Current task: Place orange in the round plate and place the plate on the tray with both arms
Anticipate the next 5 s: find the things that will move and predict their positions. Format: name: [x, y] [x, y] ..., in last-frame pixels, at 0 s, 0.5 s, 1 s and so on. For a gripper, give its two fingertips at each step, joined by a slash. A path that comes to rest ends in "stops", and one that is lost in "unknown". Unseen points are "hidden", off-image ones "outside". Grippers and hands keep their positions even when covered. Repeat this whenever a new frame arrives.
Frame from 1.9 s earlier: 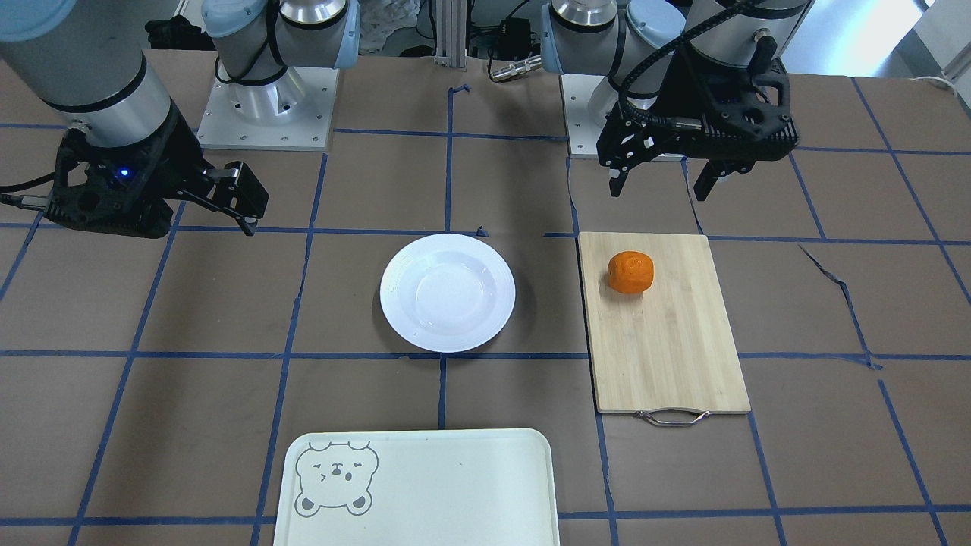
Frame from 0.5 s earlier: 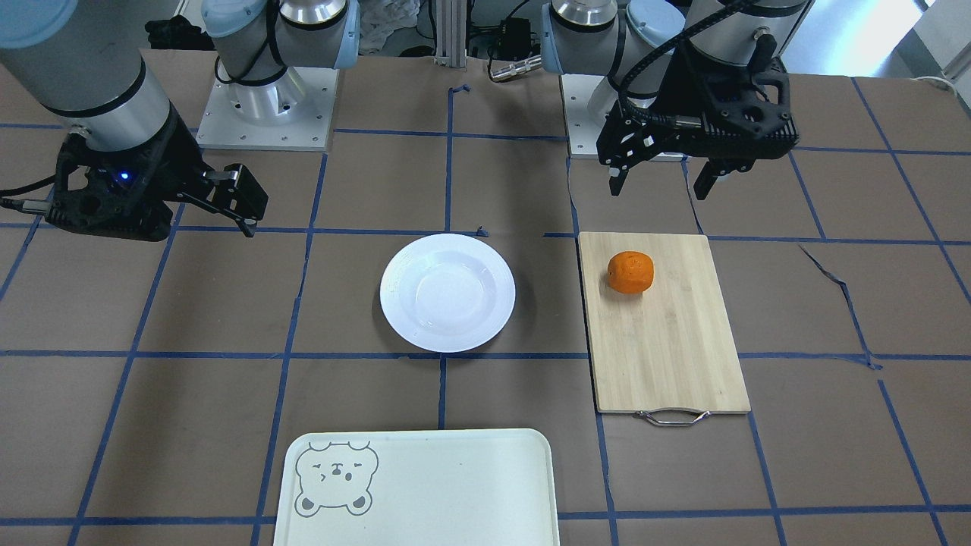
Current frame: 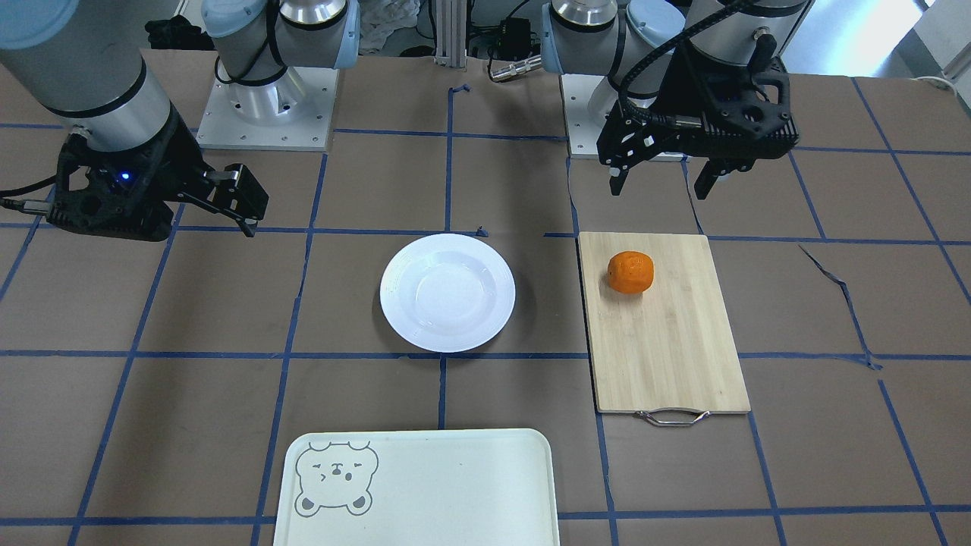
orange: [631, 273] [631, 273] [631, 273] [631, 273] [631, 273] [615, 270] [597, 266] [539, 271] [462, 283] [450, 286] [443, 288]
robot's left gripper: [698, 190]/[620, 189] [697, 191]/[619, 190] [674, 205]/[605, 205] [658, 222]/[602, 225] [657, 251]/[606, 254] [648, 275]/[606, 276] [616, 268]/[579, 269] [522, 266]/[483, 273] [470, 278]/[430, 288] [478, 267]/[424, 278] [496, 197]/[431, 203]

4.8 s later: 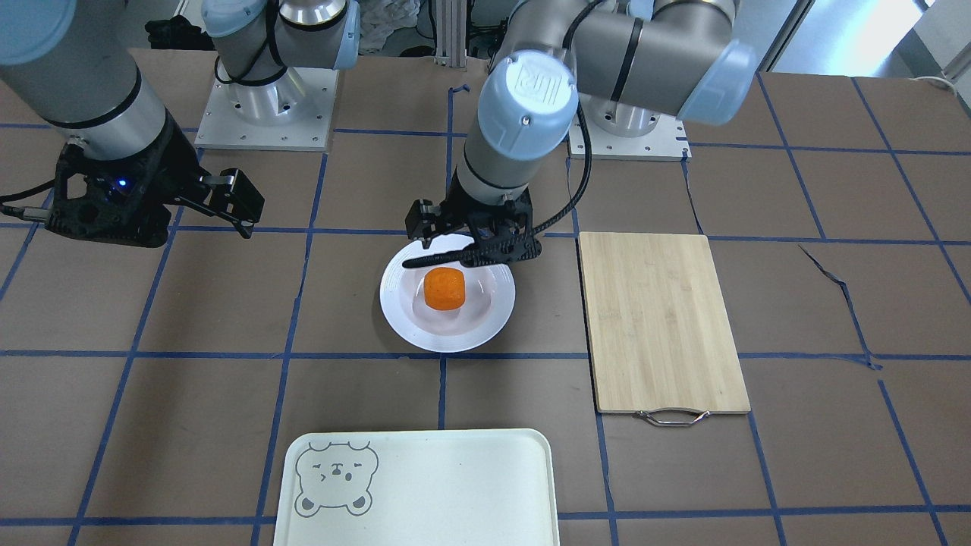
orange: [443, 288] [443, 288] [443, 288] [443, 288] [443, 288] [443, 288] [447, 302] [453, 320] [465, 337] [479, 360] [479, 402]
white round plate: [448, 293] [448, 293] [448, 293] [448, 293] [448, 293] [448, 293] [451, 294] [456, 296] [459, 309] [466, 334] [463, 375]
robot's left gripper: [488, 232]/[428, 240] [515, 164]/[445, 168] [584, 170]/[511, 172] [683, 184]/[607, 184] [699, 185]/[623, 183] stops
robot's right gripper: [244, 229]/[167, 220] [267, 264]/[204, 257] [341, 301]/[290, 302] [403, 314]/[358, 323] [424, 315]/[380, 327] [423, 319]/[387, 329] [417, 321]/[401, 325] [414, 321]/[404, 323] [419, 323]/[416, 325] [434, 329]/[431, 331] [414, 430]/[411, 432]

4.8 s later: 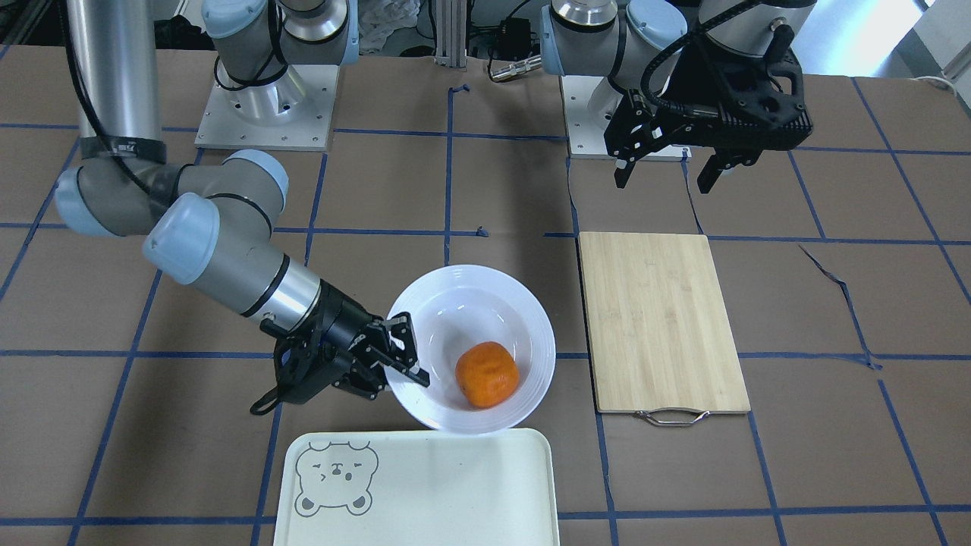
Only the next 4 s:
orange: [487, 373] [469, 441] [450, 509] [443, 539] stops
white round plate: [470, 349] [454, 409] [437, 470] [429, 498] stops
robot's right gripper: [426, 374]/[422, 376] [404, 496]/[399, 499] outside outside outside [345, 543]/outside [281, 428]/[209, 428] [251, 298]/[174, 295] [240, 244]/[159, 239]

